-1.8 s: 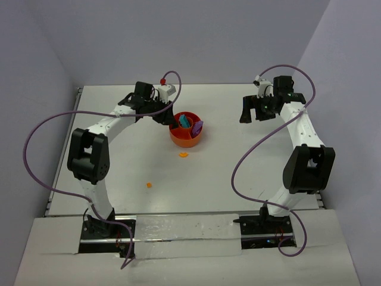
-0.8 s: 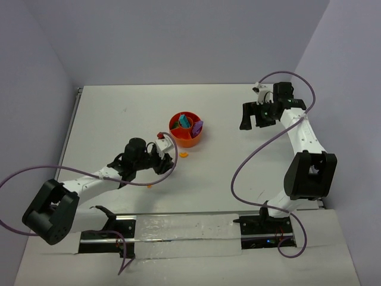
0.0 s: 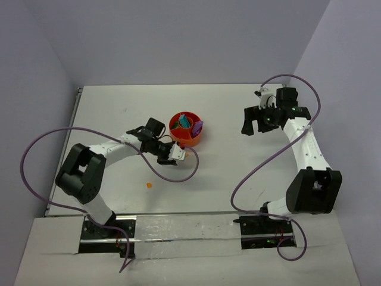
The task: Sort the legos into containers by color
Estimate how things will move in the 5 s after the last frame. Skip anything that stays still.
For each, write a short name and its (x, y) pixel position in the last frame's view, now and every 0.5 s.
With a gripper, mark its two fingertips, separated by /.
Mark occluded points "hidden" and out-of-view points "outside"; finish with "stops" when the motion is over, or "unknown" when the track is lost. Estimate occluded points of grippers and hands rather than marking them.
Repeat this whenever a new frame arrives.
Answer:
curved orange lego: (183, 155) hidden hidden hidden hidden hidden hidden hidden (182, 167) (178, 155) (176, 133)
robot's left gripper: (180, 157)/(177, 165) (179, 156)/(176, 165) (182, 151)/(179, 160) (182, 152)/(178, 161) (183, 154)/(179, 161) (183, 156)/(179, 162) (181, 163)/(178, 167) (179, 166)/(177, 170) (179, 167)/(178, 169) (177, 156)/(177, 158) (174, 134)/(174, 136)

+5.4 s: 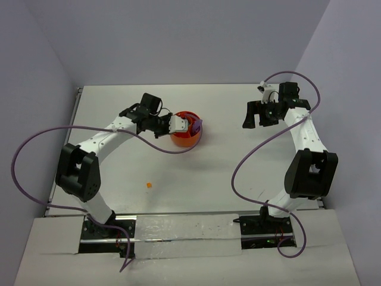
robot's left gripper: (173, 131)/(173, 134) (175, 134)/(175, 136) (177, 131)/(176, 134) (178, 127)/(177, 135) (155, 134)/(153, 145) (154, 178)/(146, 187) (157, 178)/(150, 186) (156, 179)/(148, 186) (154, 180)/(147, 186) (152, 183)/(147, 188) (152, 183)/(150, 184)

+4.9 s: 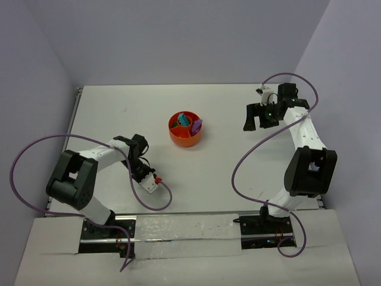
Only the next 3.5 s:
small square orange lego: hidden hidden (188, 122) (184, 134) (183, 133) (183, 132) hidden hidden
robot's left gripper: (151, 183)/(149, 185) (173, 151)/(173, 154) (188, 121)/(189, 124) (183, 134)/(183, 136) (183, 131)/(184, 133) (182, 132)/(182, 134) (176, 125)/(180, 137) (129, 91)/(146, 95)
robot's right gripper: (244, 129)/(260, 126) (244, 128)/(260, 125) (245, 123)/(260, 121) (244, 123)/(260, 120) (244, 123)/(260, 120) (244, 122)/(260, 120) (244, 121)/(260, 118) (242, 105)/(260, 100)

